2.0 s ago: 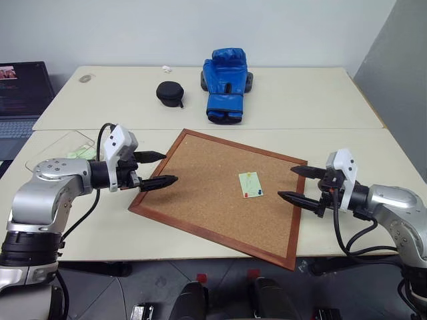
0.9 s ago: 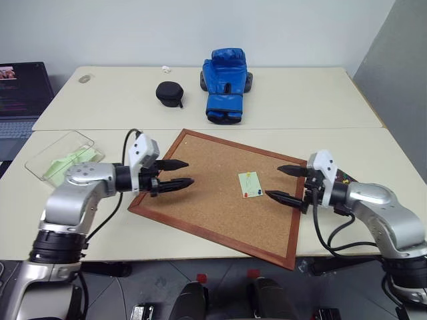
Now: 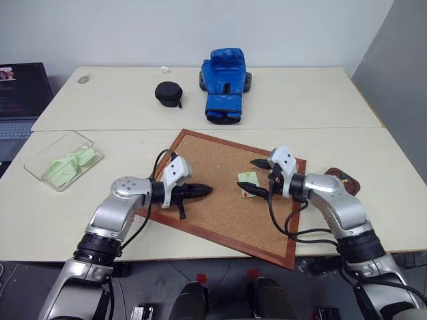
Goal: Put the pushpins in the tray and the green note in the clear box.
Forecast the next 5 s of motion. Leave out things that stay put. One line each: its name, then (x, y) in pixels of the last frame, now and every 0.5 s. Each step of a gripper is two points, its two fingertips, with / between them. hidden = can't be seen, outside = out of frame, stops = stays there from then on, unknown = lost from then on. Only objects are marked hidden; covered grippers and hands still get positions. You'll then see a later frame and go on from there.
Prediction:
yellow pushpin: (249, 175) (249, 175) (249, 175) (249, 174) (250, 175) (255, 168) (265, 160) (334, 166) (340, 179) hidden hidden
right gripper: (250, 162)/(237, 183) (250, 164)/(237, 183) (247, 167)/(242, 175) (244, 171)/(243, 173) (246, 173)/(245, 174) (251, 166)/(250, 167) (261, 158)/(261, 159) (331, 163)/(331, 166) (339, 175)/(336, 178) (336, 172)/(329, 178) (324, 165)/(316, 168)

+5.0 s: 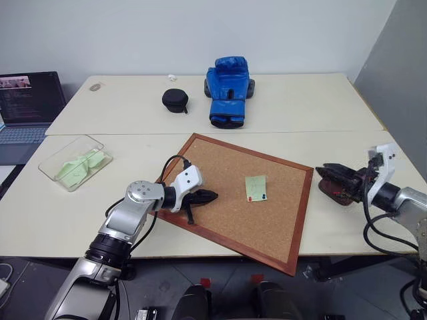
blue pushpin: (264, 196) (264, 196) (264, 196) (263, 195) (262, 194) (296, 181) (342, 174) hidden hidden hidden hidden
right gripper: (324, 165)/(316, 168) (288, 178)/(283, 185) (259, 189)/(255, 201) (258, 190)/(255, 197) (256, 191)/(256, 193) (293, 178)/(292, 180) (340, 170)/(338, 172) (343, 174)/(339, 177) (339, 175)/(332, 179) (306, 174)/(298, 183) (267, 185)/(261, 196)

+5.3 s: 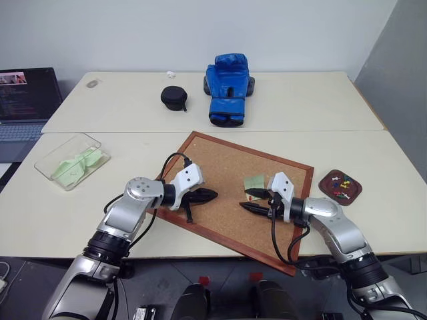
green note: (254, 187) (254, 186) (255, 188) (261, 177) (258, 177) (249, 178) (243, 176) (237, 177) (234, 181) (239, 183) (256, 186)
red pushpin: (250, 198) (250, 198) (250, 197) (252, 186) (251, 187) (244, 190) (239, 190) (236, 186) (237, 179) (308, 163) (329, 175)
left gripper: (218, 193)/(218, 195) (217, 193)/(217, 195) (217, 193)/(217, 195) (218, 193)/(218, 195) (221, 170)/(228, 181) (234, 168)/(242, 184) (240, 172)/(244, 180) (238, 175)/(239, 177) (232, 177)/(233, 179) (241, 179)/(242, 181) (258, 179)/(260, 183)
right gripper: (244, 191)/(240, 203) (243, 193)/(241, 199) (244, 194)/(244, 197) (246, 183)/(246, 186) (244, 185)/(244, 188) (238, 187)/(238, 191) (233, 188)/(232, 192) (230, 183)/(229, 187) (232, 176)/(231, 179) (304, 159)/(303, 162) (327, 171)/(325, 173)

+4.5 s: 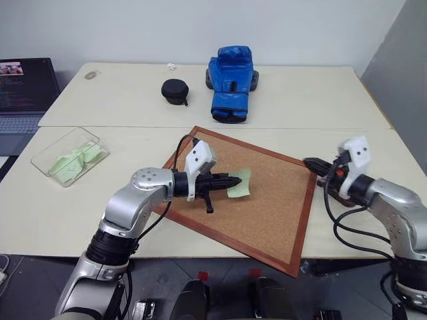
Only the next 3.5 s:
green note: (239, 183) (256, 186) (261, 189) (257, 185) (206, 143) (65, 136) (68, 151) (69, 160)
red pushpin: (308, 163) (329, 175) (337, 181) hidden hidden hidden hidden hidden
left gripper: (241, 179)/(242, 181) (258, 179)/(260, 183) (263, 181)/(266, 185) (259, 178)/(261, 181) (205, 137)/(206, 139) (61, 134)/(65, 136) (43, 134)/(64, 135) (28, 135)/(79, 134)
right gripper: (304, 159)/(303, 162) (327, 171)/(325, 173) (337, 174)/(333, 177) (334, 170)/(328, 173) (288, 147)/(277, 161) (244, 147)/(234, 176) (247, 142)/(234, 171) (255, 141)/(239, 167)

